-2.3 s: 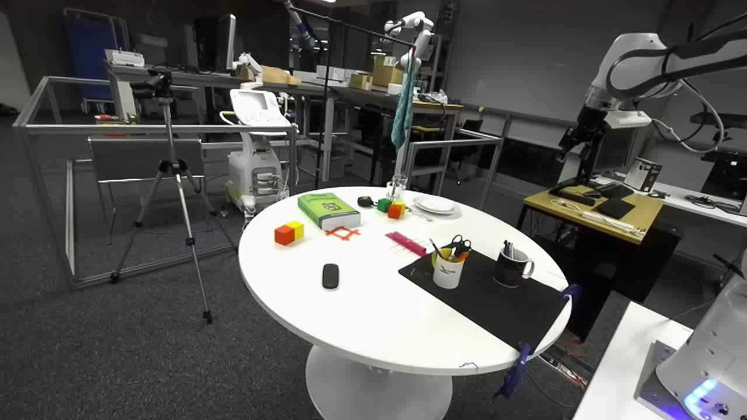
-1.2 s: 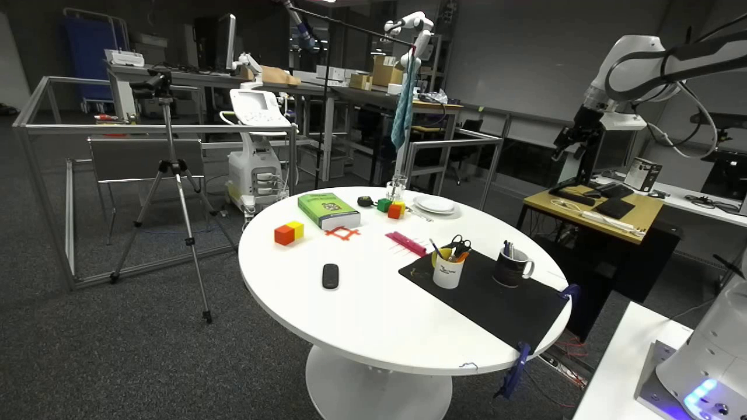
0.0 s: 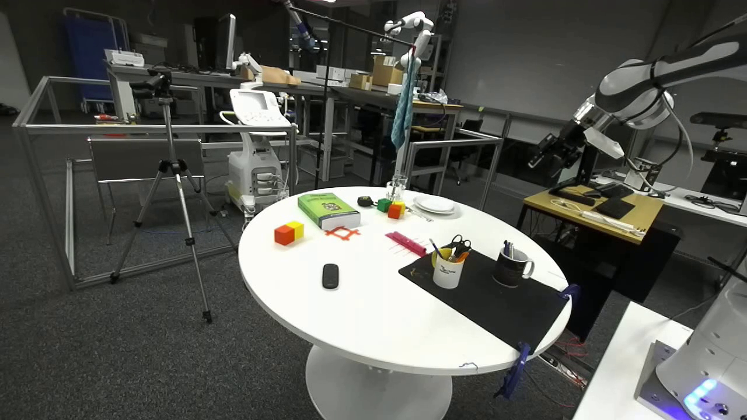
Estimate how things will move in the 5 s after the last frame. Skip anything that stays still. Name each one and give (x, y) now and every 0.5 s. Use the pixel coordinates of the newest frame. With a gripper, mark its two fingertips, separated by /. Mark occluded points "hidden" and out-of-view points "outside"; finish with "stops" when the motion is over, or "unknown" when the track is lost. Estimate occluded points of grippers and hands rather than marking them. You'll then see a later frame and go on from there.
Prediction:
gripper: (549, 175)/(531, 167) (549, 201)/(531, 194) (551, 202)/(531, 196) (546, 222)/(524, 218) (538, 232)/(516, 229) (525, 236)/(504, 233) (516, 235)/(495, 232) (511, 237)/(491, 234) (509, 241)/(489, 239) stops

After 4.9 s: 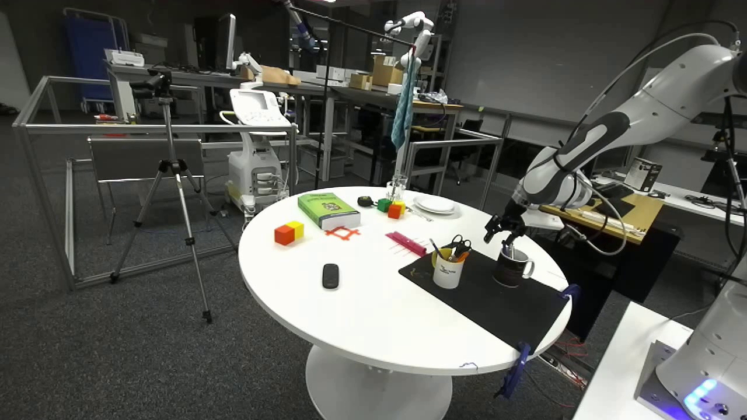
dark blue pen: (510, 262) (510, 262) (510, 262) (510, 262) (511, 265) (512, 265) (512, 265) (512, 264) (512, 264) (511, 255) (507, 241)
gripper: (506, 244)/(486, 242) (501, 247)/(488, 246) (495, 246)/(493, 246) (504, 243)/(502, 243) (517, 243)/(505, 247) (518, 241)/(500, 247) (518, 241)/(501, 247) (510, 245)/(503, 247) (508, 246)/(506, 247) (507, 239)/(504, 240) (508, 217)/(506, 218)

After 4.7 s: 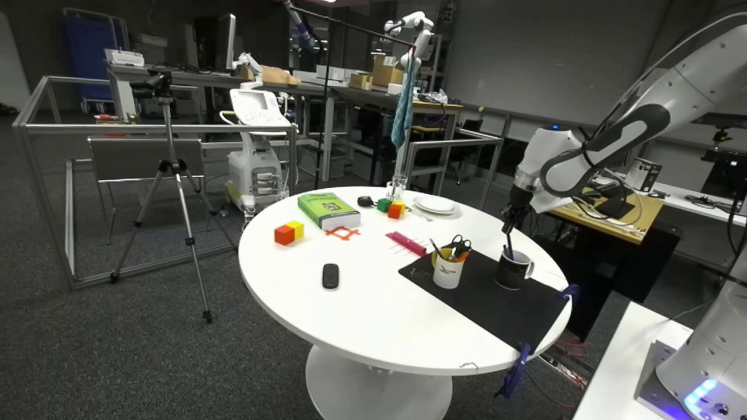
dark blue pen: (510, 251) (505, 236) (500, 220) (488, 221) (486, 225) (485, 226) (484, 226) (470, 224) (458, 228) (453, 237) (452, 249)
gripper: (506, 231)/(504, 232) (507, 210)/(505, 211) (499, 201)/(497, 201) (488, 199)/(486, 199) (487, 203)/(485, 203) (487, 203)/(485, 203) (486, 205)/(484, 205) (472, 205)/(470, 205) (460, 206)/(458, 206) (454, 215)/(452, 216) (453, 228)/(451, 229)

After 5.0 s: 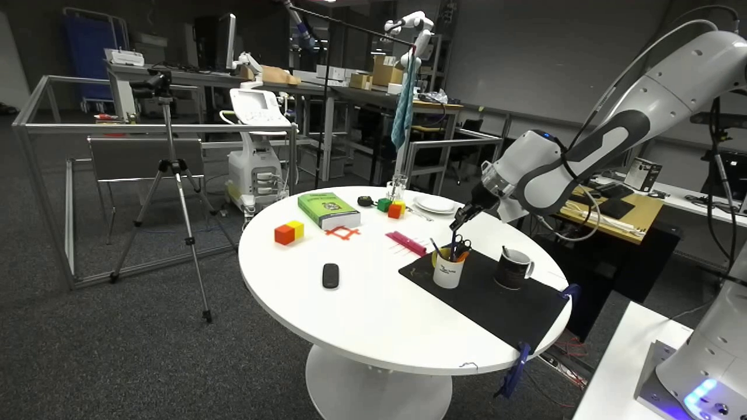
gripper: (453, 228)/(451, 229) (454, 237)/(449, 239) (454, 221)/(441, 225) (465, 198)/(450, 201) (479, 193)/(464, 197) (493, 201)/(483, 210) (511, 213)/(506, 224) (515, 214)/(509, 225) (509, 226)/(504, 238) (507, 240)/(504, 253) (506, 243)/(503, 256)

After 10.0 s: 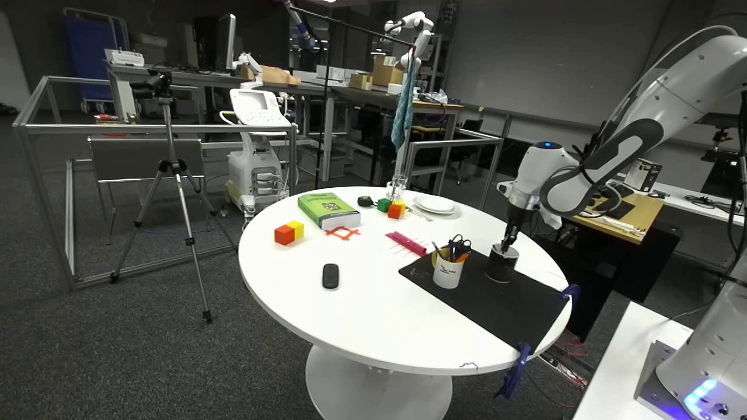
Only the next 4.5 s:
grey and black pen: (501, 255) (495, 237) (484, 219) (473, 218) (463, 226) (455, 234) (454, 240) (453, 245) (452, 250) (450, 256)
gripper: (503, 248)/(503, 250) (497, 224)/(497, 226) (489, 202)/(489, 204) (474, 206)/(474, 208) (464, 209)/(463, 210) (460, 216)/(460, 218) (461, 222)/(461, 224) (460, 233)/(460, 235) (454, 238)/(454, 240) (451, 243)/(451, 245)

